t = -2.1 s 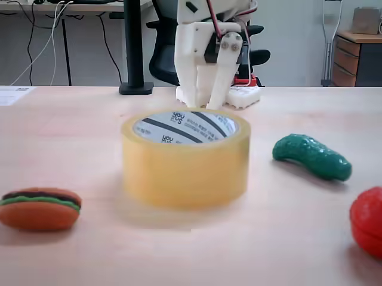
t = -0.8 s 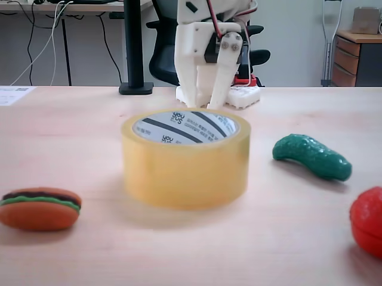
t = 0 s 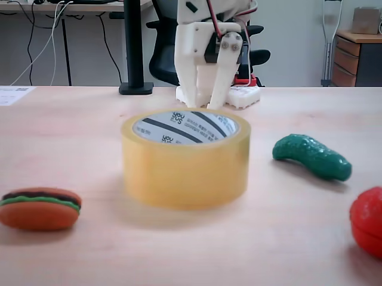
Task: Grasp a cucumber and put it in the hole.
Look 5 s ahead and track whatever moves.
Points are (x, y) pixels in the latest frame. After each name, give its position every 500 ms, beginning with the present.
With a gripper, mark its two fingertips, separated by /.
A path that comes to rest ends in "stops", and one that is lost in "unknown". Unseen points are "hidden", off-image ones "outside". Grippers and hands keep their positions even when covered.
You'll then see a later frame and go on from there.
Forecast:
white robot gripper: (195, 113)/(209, 113) (195, 113)/(209, 113) (195, 113)/(209, 113) (193, 107)/(207, 107) (187, 86)/(199, 85) outside outside (265, 52)/(348, 55) (272, 97)/(349, 89) (280, 142)/(351, 123) (290, 170)/(349, 149)

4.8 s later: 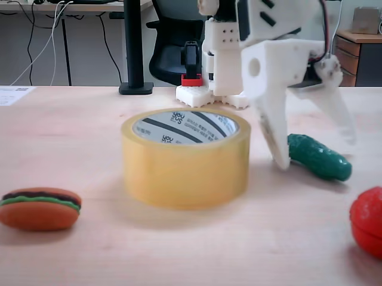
green toy cucumber: (313, 156) (313, 156) (305, 155) (289, 136) (274, 105) (258, 73) (212, 45) (181, 62) (194, 113) hidden hidden
white robot gripper: (284, 169)/(352, 144) (299, 172)/(345, 157) (302, 175)/(331, 163) (290, 157)/(314, 147) (272, 126)/(297, 120) (253, 94)/(281, 94) (198, 64)/(230, 68) (152, 46)/(193, 53) (159, 48)/(211, 57) (171, 57)/(225, 63) (182, 65)/(238, 70)

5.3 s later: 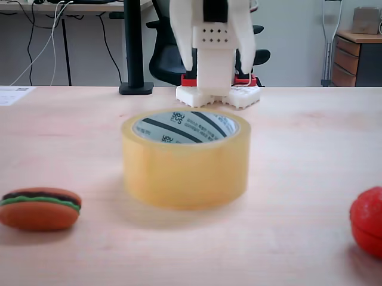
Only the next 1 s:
white robot gripper: (189, 70)/(246, 73) (194, 104)/(223, 105) (196, 112)/(213, 112)

